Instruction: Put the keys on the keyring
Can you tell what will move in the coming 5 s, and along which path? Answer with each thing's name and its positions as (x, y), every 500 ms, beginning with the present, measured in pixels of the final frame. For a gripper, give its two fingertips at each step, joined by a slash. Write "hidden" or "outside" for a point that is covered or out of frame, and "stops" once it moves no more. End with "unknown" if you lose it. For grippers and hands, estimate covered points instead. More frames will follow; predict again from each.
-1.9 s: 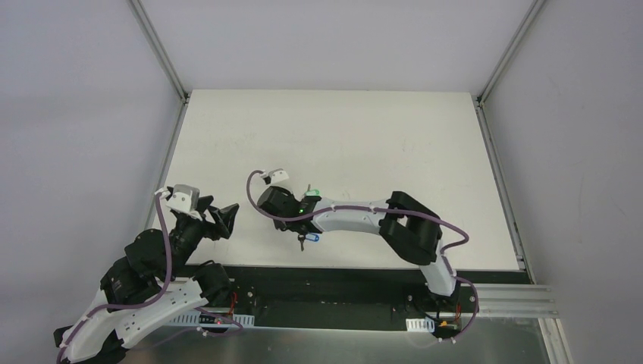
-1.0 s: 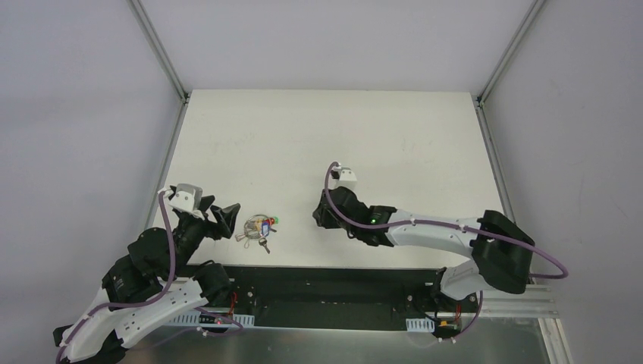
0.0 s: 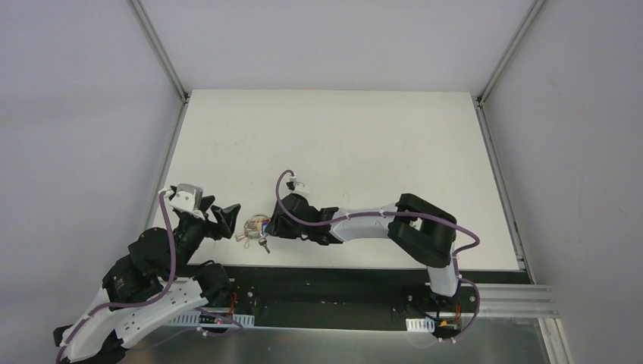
keyring with colored tagged keys: (257, 229) (256, 229) (255, 230) (261, 215) (258, 218) (272, 213) (285, 192) (311, 181) (294, 198) (250, 204) (272, 218)
robot's left gripper: (216, 196)/(238, 203) (216, 196)/(238, 203) (217, 195)/(239, 203) (215, 195)/(238, 203) (205, 195)/(227, 201) stops
robot's right gripper: (267, 229)/(274, 230) (268, 224)/(273, 225) (269, 223)/(269, 223) (273, 205)/(273, 205) (258, 200)/(258, 200) (323, 173)/(323, 173) (296, 183)/(296, 183) (314, 168)/(314, 168) (290, 187)/(290, 187) (244, 194)/(244, 194) (289, 209)/(289, 209)

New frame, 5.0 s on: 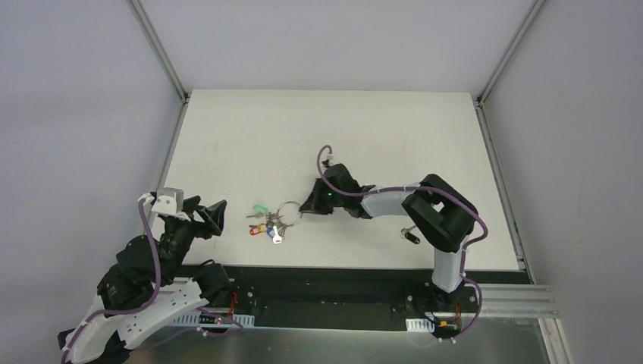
keyring with colored tagged keys: (274, 219) (306, 213) (326, 208) (332, 206) (332, 206) (332, 201) (312, 185) (300, 182) (293, 185) (293, 186) (287, 192)
robot's right gripper: (300, 209)/(300, 209) (337, 206)/(337, 206) (357, 178)/(367, 180) (337, 193)/(339, 193) (351, 197)/(351, 197) (346, 186)/(346, 186) (301, 170)/(301, 170) (311, 185)/(311, 185) (316, 180)/(316, 180) (321, 180)/(321, 180) (307, 208)/(307, 208)

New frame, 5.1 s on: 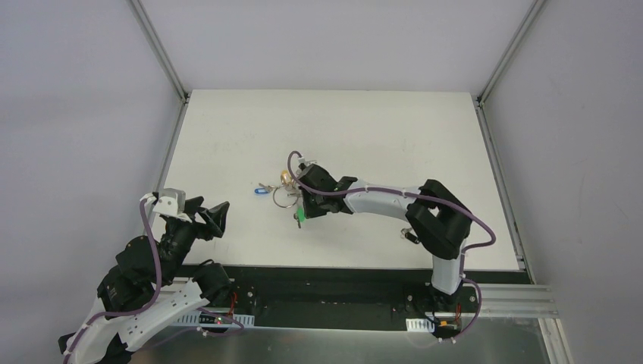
robot's right gripper: (307, 213)/(307, 213) (314, 197)/(323, 193) (310, 201)/(318, 196) (306, 201)/(314, 195) (302, 199)/(309, 193) (293, 198)/(302, 192) (294, 202)/(304, 195) (298, 203)/(307, 197) (298, 204)/(305, 200) (295, 202)/(300, 199) (297, 202)/(298, 201)

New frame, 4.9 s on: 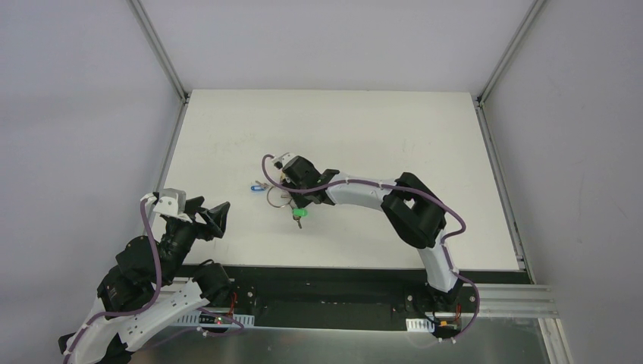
keyring with colored tagged keys: (280, 195) (287, 199) (308, 216) (316, 228) (316, 235) (313, 246) (313, 248) (311, 247) (314, 249) (312, 240) (294, 221)
robot's left gripper: (204, 196)/(227, 201) (216, 198)/(237, 206) (261, 207)/(277, 223) (289, 209)/(300, 229) (311, 210)/(319, 232) (314, 217)/(319, 240) (316, 227)/(318, 237) (319, 232)/(319, 236) (321, 238)/(321, 238) (319, 226)/(319, 226) (300, 204)/(300, 204)
robot's right gripper: (296, 202)/(298, 200) (304, 208)/(304, 208) (315, 203)/(315, 203) (332, 220)/(332, 220) (329, 228)/(329, 228) (316, 234)/(316, 234) (315, 240)/(315, 240) (315, 239)/(315, 239) (316, 239)/(317, 239) (328, 212)/(345, 209) (366, 195)/(388, 197)

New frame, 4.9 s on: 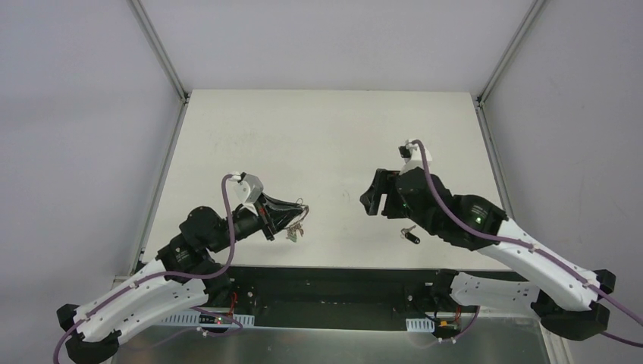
keyring with colored tagged keys: (296, 221) (278, 218) (265, 226) (261, 228) (257, 226) (257, 226) (259, 229) (260, 234) (270, 243) (274, 245) (273, 247)
key with black tag: (411, 235) hidden hidden hidden hidden hidden (376, 215) (328, 241) (302, 258) (282, 250) (272, 238)
robot's left gripper: (302, 206)/(302, 206) (281, 202)/(282, 202) (268, 210)/(268, 210) (264, 211)/(264, 211) (260, 212)/(260, 212) (259, 213)/(259, 213) (260, 215)/(260, 215) (264, 220)/(264, 220) (273, 228)/(273, 228) stops
robot's right gripper: (363, 196)/(386, 196) (397, 218)/(406, 225) (398, 233)/(404, 241) (401, 232)/(405, 239) (403, 231)/(404, 234) (405, 230)/(405, 230) (382, 215)/(382, 215) (333, 237)/(333, 237) (302, 256)/(302, 256) (280, 242)/(280, 242) (273, 235)/(273, 235)

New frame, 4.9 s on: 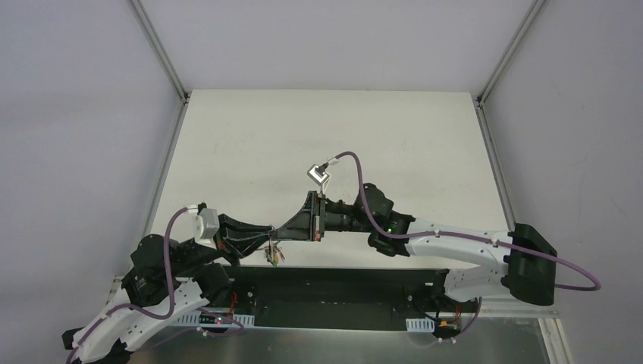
keyring with colored tagged keys: (273, 247) (272, 245) (271, 244) (273, 247) (277, 246) (280, 243) (282, 236) (281, 220) (283, 204) (286, 196) (298, 206)
key with black tag: (272, 238) (271, 237) (272, 236) (272, 234) (276, 237) (279, 241) (286, 242) (294, 228) (289, 211) hidden hidden
robot's left gripper: (275, 229)/(275, 229) (275, 228)/(275, 228) (275, 228)/(275, 228) (276, 230)/(276, 230) (278, 227)/(279, 231) (280, 229)/(280, 230) (279, 225)/(279, 225) (278, 216)/(278, 216) (280, 198)/(280, 198) (280, 189)/(280, 189) (301, 183)/(301, 183)
robot's right gripper: (273, 236)/(273, 236) (272, 234)/(272, 234) (273, 232)/(273, 232) (274, 230)/(274, 230) (276, 234)/(276, 234) (280, 237)/(280, 237) (283, 246)/(283, 246) (312, 265)/(312, 261) (322, 256)/(327, 253) (326, 255)/(332, 252) (345, 251)/(352, 249)

